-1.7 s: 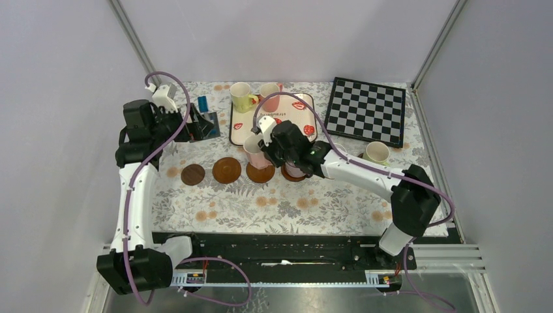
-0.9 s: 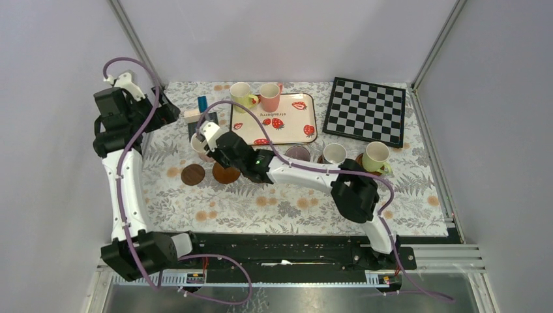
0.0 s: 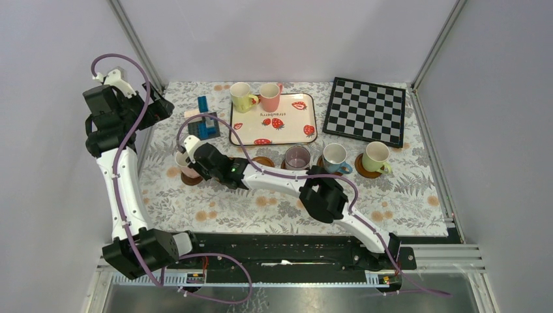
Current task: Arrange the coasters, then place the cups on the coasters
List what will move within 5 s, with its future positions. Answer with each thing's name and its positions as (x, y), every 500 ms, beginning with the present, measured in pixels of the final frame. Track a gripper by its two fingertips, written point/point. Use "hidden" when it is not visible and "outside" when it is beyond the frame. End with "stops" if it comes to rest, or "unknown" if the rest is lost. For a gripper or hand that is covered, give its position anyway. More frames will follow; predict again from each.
robot's left gripper: (148, 115)/(172, 104) (148, 115)/(171, 104) (149, 116)/(172, 105) (149, 116)/(172, 105) (149, 116)/(173, 105) (152, 115)/(175, 105) (154, 115)/(176, 104) (155, 115)/(177, 105) (159, 117)/(180, 107) stops
robot's right gripper: (197, 167)/(199, 164) (195, 171)/(197, 168) (193, 172)/(196, 169) (194, 171)/(196, 168) (189, 174)/(197, 165) (191, 179)/(199, 171) (187, 180)/(198, 169) (207, 169)/(222, 152) (250, 117)/(265, 104) (243, 120)/(258, 110) (245, 116)/(260, 106)

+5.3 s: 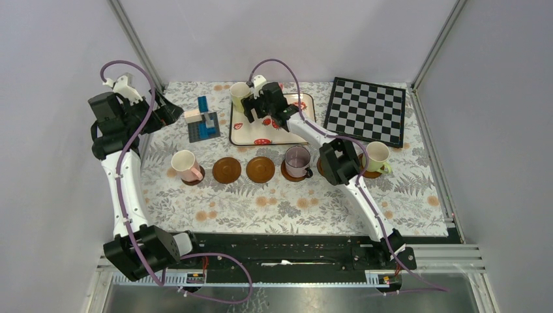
yellow mug: (242, 97) (242, 97) (242, 97) (244, 101) (246, 107) (251, 112) (252, 113) (252, 113) (253, 115) (244, 108) (234, 131)
robot's left gripper: (160, 118)/(181, 109) (162, 120)/(182, 111) (162, 120)/(182, 111) (160, 121)/(181, 111) (159, 120)/(180, 111) (158, 120)/(180, 111) (157, 120)/(179, 111) (158, 122)/(179, 113) (160, 124)/(180, 115) (163, 128)/(184, 120) (164, 131)/(185, 123)
robot's right gripper: (245, 113)/(261, 103) (244, 110)/(255, 102) (245, 109)/(254, 102) (249, 107)/(251, 105) (255, 114)/(258, 112) (259, 119)/(263, 116) (257, 122)/(265, 115) (259, 123)/(263, 120) (261, 123)/(263, 121) (252, 118)/(254, 116) (236, 175)/(238, 172)

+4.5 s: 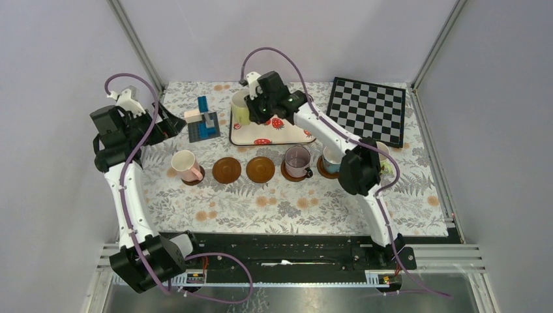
yellow mug: (243, 107) (233, 133) (224, 159) (222, 161) (221, 161) (220, 162) (221, 162) stops
robot's right gripper: (250, 120)/(253, 118) (236, 176)/(238, 173) (234, 170)/(236, 167) (234, 173)/(236, 171) (231, 172)/(234, 170) (226, 171)/(231, 166) (228, 169)/(232, 167) stops

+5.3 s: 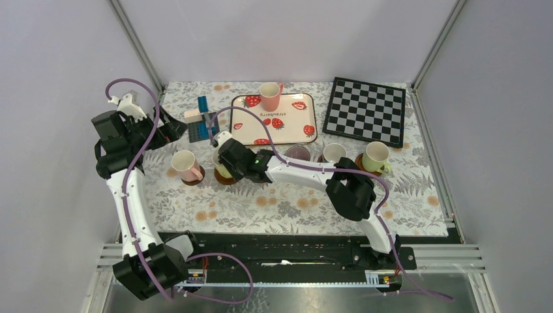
robot's right gripper: (232, 171)/(235, 168) (232, 171)/(235, 169) (224, 177)/(241, 163) (246, 132)/(264, 120) (278, 84)/(295, 79) (281, 81)/(293, 78) (282, 78)/(293, 74) (283, 81)/(293, 77) (284, 94)/(296, 89) stops

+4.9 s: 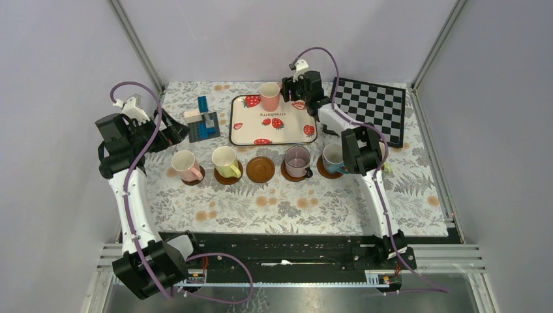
coral pink mug: (270, 96) (269, 96) (266, 96) (266, 96) (266, 96) (266, 96) (266, 96) (264, 98) (260, 99) stops
robot's left gripper: (170, 136)/(189, 128) (170, 136)/(189, 128) (170, 136)/(190, 128) (175, 136)/(194, 131) (186, 136)/(206, 135) stops
robot's right gripper: (280, 91)/(292, 86) (277, 100)/(289, 95) (266, 101)/(279, 94) (270, 100)/(283, 88) (278, 95)/(287, 77) (279, 103)/(285, 85) (276, 104)/(281, 86) (274, 105)/(277, 89) (273, 114)/(275, 99) (265, 113)/(267, 103) (265, 109)/(266, 107)

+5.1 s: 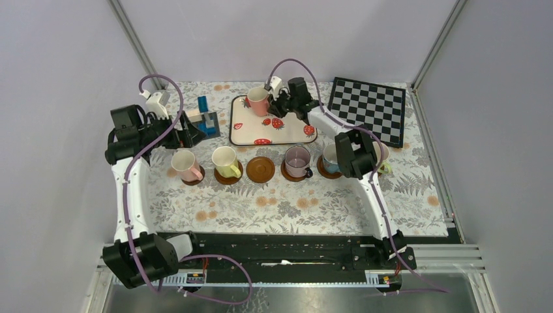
coral pink mug: (259, 101) (264, 74) (261, 117) (263, 149) (264, 159) (261, 159) stops
robot's left gripper: (186, 135)/(206, 134) (183, 131)/(204, 131) (182, 132)/(204, 133) (183, 135)/(205, 137) (187, 136)/(207, 138) (190, 139)/(210, 142) (192, 140)/(211, 143) stops
robot's right gripper: (267, 110)/(269, 108) (270, 87)/(272, 86) (267, 125)/(269, 123) (271, 162)/(273, 160) (272, 172)/(274, 170) (269, 174)/(271, 172) (265, 171)/(267, 169) (265, 172)/(268, 170) (264, 172)/(268, 169) (263, 173)/(269, 169) (263, 177)/(274, 166)

